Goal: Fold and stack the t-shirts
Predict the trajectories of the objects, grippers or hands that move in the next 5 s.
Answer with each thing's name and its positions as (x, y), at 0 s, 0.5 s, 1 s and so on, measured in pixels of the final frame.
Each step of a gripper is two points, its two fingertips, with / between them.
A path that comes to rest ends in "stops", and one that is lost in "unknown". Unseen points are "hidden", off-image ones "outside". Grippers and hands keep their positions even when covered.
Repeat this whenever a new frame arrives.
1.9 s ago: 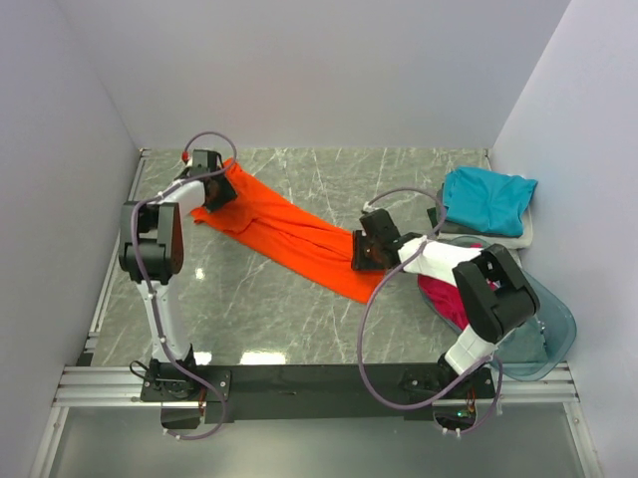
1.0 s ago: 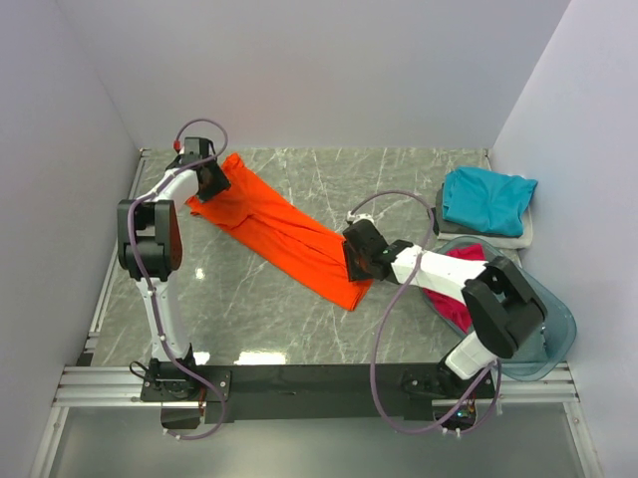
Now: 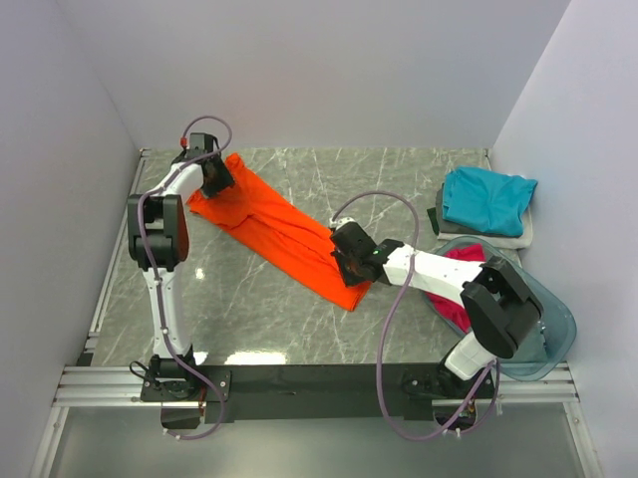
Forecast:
orange t-shirt: (280, 233) (280, 232) (280, 232) (285, 235) (291, 239) (299, 243) (311, 248) stops
robot's left gripper: (218, 196)/(232, 187) (221, 191)/(235, 183) (219, 183)/(233, 174) (219, 199)/(234, 190) (234, 202)/(249, 195) (262, 192)/(279, 187) (294, 192)/(311, 190) (294, 188)/(312, 188) (272, 159)/(294, 155) (276, 299)/(298, 296) (279, 321)/(300, 317)
robot's right gripper: (348, 278)/(348, 278) (357, 282)/(357, 282) (349, 281)/(361, 275) (343, 262)/(355, 258) (340, 280)/(350, 278) (327, 305)/(337, 301) (313, 325)/(323, 320) (310, 328)/(320, 323) (328, 302)/(342, 298) (350, 320)/(364, 318) (345, 322)/(359, 321)

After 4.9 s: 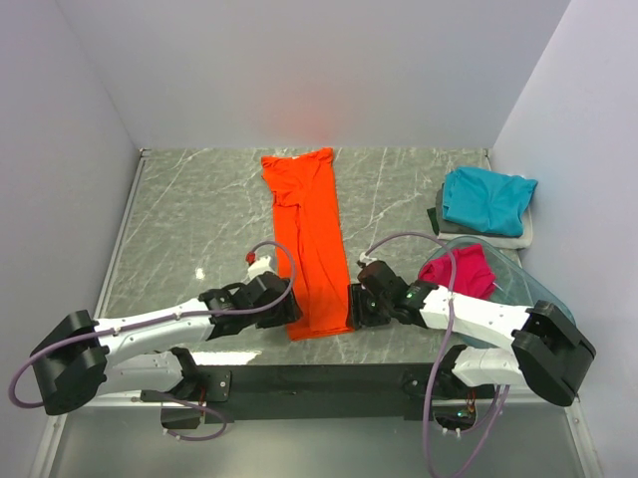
orange t-shirt: (310, 244) (310, 244) (310, 244) (310, 244) (308, 257) (308, 253) (307, 247) (306, 236) (306, 227) stops
robot's left gripper: (280, 317)/(301, 313) (280, 331)/(299, 327) (283, 332)/(297, 329) (292, 331)/(292, 331) (282, 342)/(282, 342) (286, 350)/(286, 350) (281, 309)/(281, 309) (274, 269)/(274, 269) (277, 235)/(277, 235) (277, 233)/(277, 233) (268, 223)/(279, 220)
robot's right gripper: (347, 323)/(361, 321) (344, 323)/(358, 322) (341, 323)/(355, 322) (345, 326)/(347, 325) (343, 345)/(343, 345) (335, 343)/(335, 343) (336, 309)/(336, 309) (329, 275)/(329, 275) (333, 244)/(333, 244) (333, 235)/(333, 235) (331, 230)/(341, 228)

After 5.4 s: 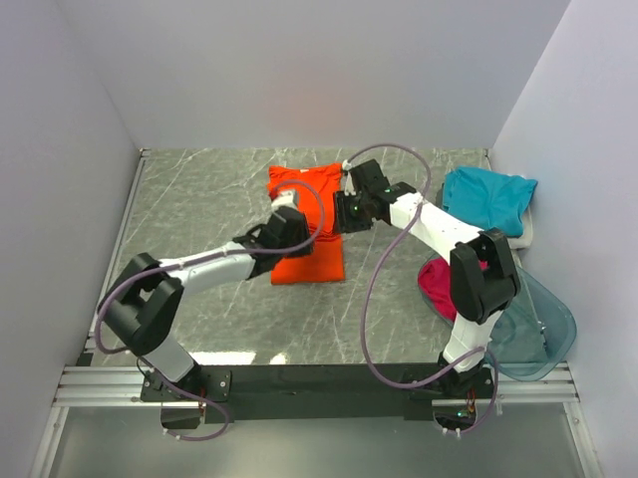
orange t-shirt: (306, 225) (307, 226) (310, 238) (313, 251) (311, 258) (311, 259) (311, 259) (311, 259) (311, 259) (310, 271) (309, 283)
robot's left gripper: (302, 244)/(312, 243) (309, 269)/(319, 268) (319, 281)/(328, 280) (316, 298)/(325, 297) (294, 298)/(311, 296) (269, 318)/(286, 313) (272, 320)/(287, 314) (271, 321)/(286, 315) (274, 321)/(283, 318) (279, 324)/(279, 324) (281, 349)/(281, 349)
robot's right gripper: (334, 232)/(345, 231) (325, 248)/(334, 247) (314, 249)/(323, 248) (324, 238)/(334, 236) (344, 262)/(355, 260) (328, 307)/(339, 305) (332, 316)/(344, 315) (336, 322)/(349, 322) (333, 325)/(344, 324) (341, 327)/(341, 327) (347, 346)/(347, 346)

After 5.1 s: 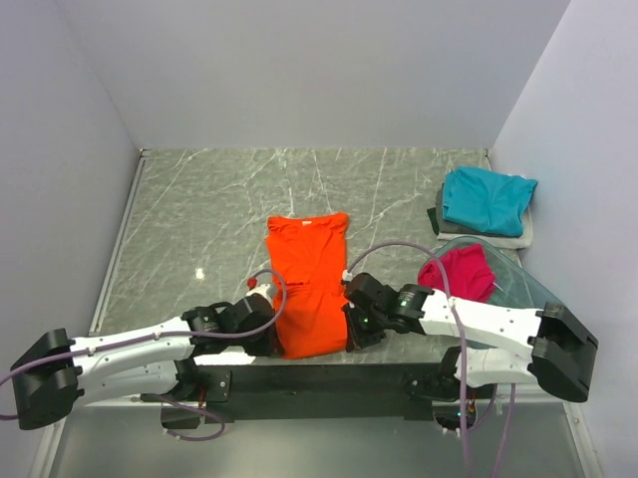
orange t-shirt: (309, 285) (315, 302) (318, 294) (318, 288) (317, 284) (317, 281) (318, 274) (318, 274) (320, 276) (323, 280) (325, 281)
robot's left gripper: (282, 352)/(282, 352) (286, 363)/(286, 363) (290, 327)/(290, 327) (290, 284)/(290, 284) (290, 262)/(290, 262) (292, 257)/(292, 257) (279, 237)/(297, 233) (295, 261)/(310, 260) (314, 290)/(329, 291) (323, 298)/(339, 299) (301, 284)/(323, 282)
robot's right gripper: (348, 349)/(348, 349) (345, 368)/(345, 368) (345, 335)/(345, 335) (352, 294)/(352, 294) (352, 267)/(352, 267) (350, 265)/(350, 265) (346, 247)/(358, 246) (332, 245)/(342, 244) (322, 262)/(331, 261) (327, 247)/(340, 245) (347, 260)/(365, 260)

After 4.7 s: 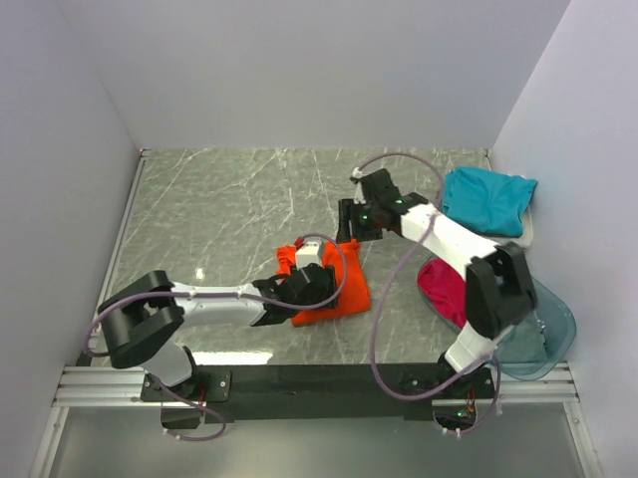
orange t-shirt: (324, 282) (326, 280) (326, 280) (324, 281) (321, 283) (327, 271) (374, 227) (435, 184) (473, 178) (477, 180) (481, 185)
robot's left gripper: (318, 292)/(338, 294) (276, 293)/(298, 289) (279, 292)/(300, 287) (293, 287)/(307, 283) (294, 287)/(307, 284) (287, 284)/(306, 279) (261, 283)/(280, 277) (253, 295)/(273, 289) stops
robot's right gripper: (337, 241)/(355, 240) (352, 274)/(370, 274) (344, 274)/(364, 276) (325, 277)/(343, 277) (323, 281)/(329, 281) (331, 276)/(333, 276) (379, 212)/(381, 212) (446, 167)/(448, 168) (481, 169)/(484, 170) (489, 172)/(491, 173) (502, 184)/(505, 185)

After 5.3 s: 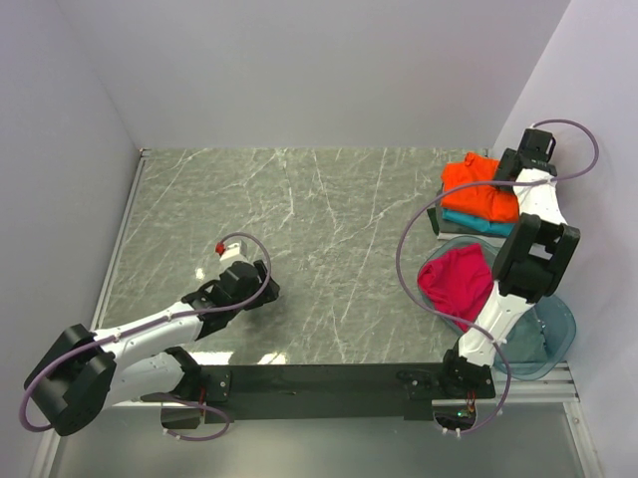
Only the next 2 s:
robot's left gripper: (257, 293)/(277, 287) (255, 293)/(276, 287) (253, 286)/(275, 281) (246, 279)/(270, 274) (242, 272)/(268, 266)
robot's right gripper: (499, 186)/(517, 193) (502, 189)/(531, 201) (475, 189)/(507, 202) (383, 229)/(411, 230) (358, 257)/(384, 253)

